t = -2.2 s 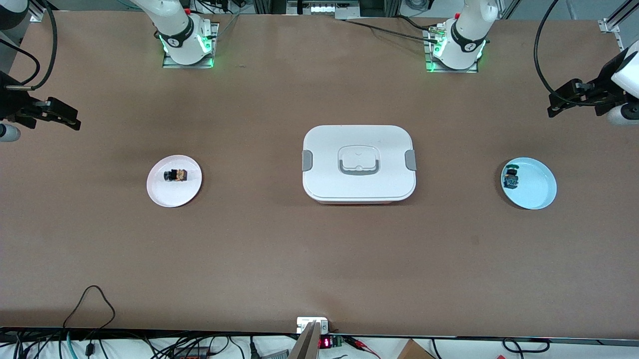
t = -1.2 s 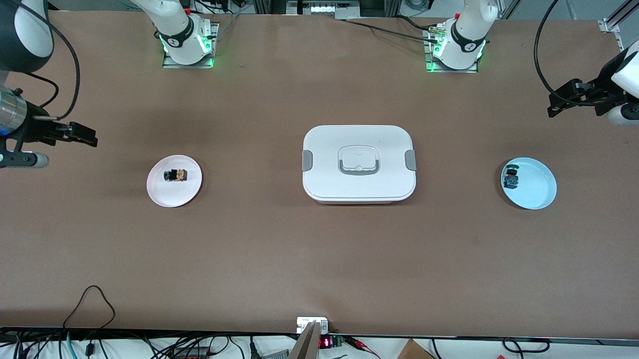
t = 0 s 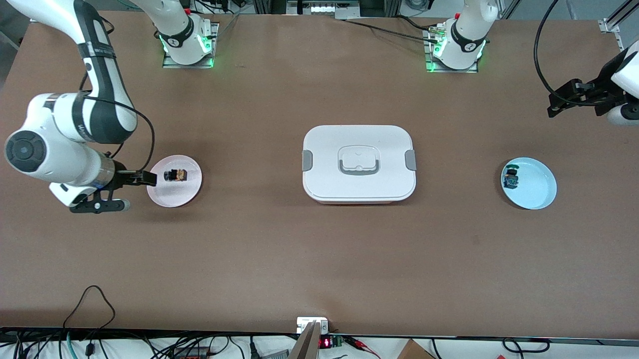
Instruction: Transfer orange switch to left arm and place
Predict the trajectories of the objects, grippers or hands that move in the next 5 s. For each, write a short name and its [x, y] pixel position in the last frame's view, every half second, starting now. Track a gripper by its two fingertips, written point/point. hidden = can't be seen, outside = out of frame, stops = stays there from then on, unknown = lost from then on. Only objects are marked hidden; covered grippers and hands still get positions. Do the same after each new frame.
robot's right gripper: [122, 184]/[153, 183] [141, 179]/[170, 177] [149, 178]/[176, 176] [155, 180]/[181, 178] [160, 179]/[186, 176] [163, 178]/[189, 175] [162, 179]/[187, 175] [162, 178]/[187, 174] [161, 179]/[180, 177] [152, 183]/[173, 180] [146, 180]/[168, 176]

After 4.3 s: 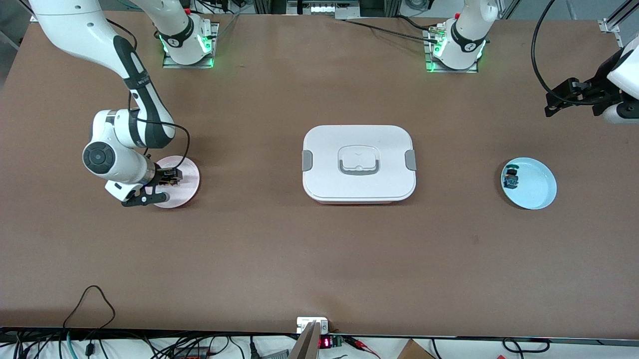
orange and black switch: [169, 177] [162, 173] [169, 166] [181, 158] [214, 144] [248, 131] [290, 121] [319, 117] [334, 115] [345, 112] [357, 109]
robot's left gripper: [549, 113]/[593, 112] [549, 113]/[593, 112] [549, 113]/[593, 112] [549, 113]/[593, 112] [549, 113]/[593, 112] [549, 113]/[593, 112] [549, 113]/[593, 112] [544, 116]/[588, 116] [541, 125]/[584, 125] [524, 113]/[563, 114] [497, 92]/[510, 102]
robot's right gripper: [156, 182]/[176, 180] [148, 180]/[170, 177] [150, 179]/[173, 172] [164, 172]/[186, 160] [203, 163]/[218, 140] [250, 145]/[255, 115] [299, 136]/[300, 103] [328, 135]/[329, 103] [351, 126]/[350, 94] [362, 125]/[361, 94] [368, 123]/[367, 92]

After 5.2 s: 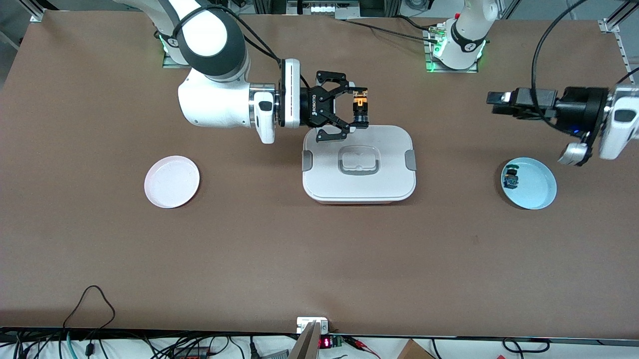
orange and black switch: [360, 108] [360, 109] [359, 110] [359, 110] [359, 111] [360, 111] [365, 111] [405, 114] [477, 118] [545, 131] [548, 160]
robot's left gripper: [487, 98]/[491, 108] [429, 119]/[426, 123] [381, 114]/[383, 118] [364, 105]/[369, 110] [352, 102]/[357, 107] [350, 104]/[354, 107] [354, 106]/[356, 108] [397, 108]/[398, 110] [467, 112]/[474, 114] [541, 131]/[556, 130] [543, 161]/[557, 161]
robot's right gripper: [367, 123]/[367, 92] [367, 124]/[366, 93] [367, 124]/[366, 93] [366, 125]/[366, 94] [366, 125]/[366, 94] [366, 125]/[366, 94] [363, 130]/[363, 89] [363, 131]/[362, 89] [332, 147]/[335, 104] [276, 165]/[277, 122] [232, 179]/[234, 139]

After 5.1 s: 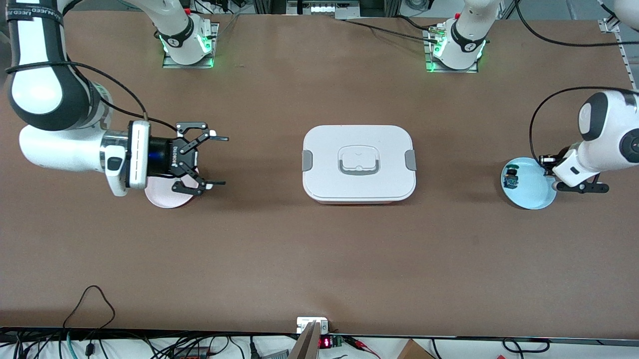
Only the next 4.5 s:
orange and black switch: [548, 165] [544, 176] [541, 178] [537, 180] stops
robot's left gripper: [543, 165]/[556, 165] [538, 175]/[550, 175] [528, 179]/[543, 180] [550, 183]/[581, 183] [568, 174]/[609, 177] [551, 167]/[596, 174] [538, 113]/[586, 118] [547, 127]/[590, 129] [546, 134]/[585, 135] [548, 134]/[587, 134]
robot's right gripper: [225, 181]/[228, 141] [198, 184]/[204, 149] [178, 179]/[191, 157] [155, 165]/[178, 157] [121, 152]/[151, 147] [73, 154]/[108, 152] [47, 143]/[84, 144] stops

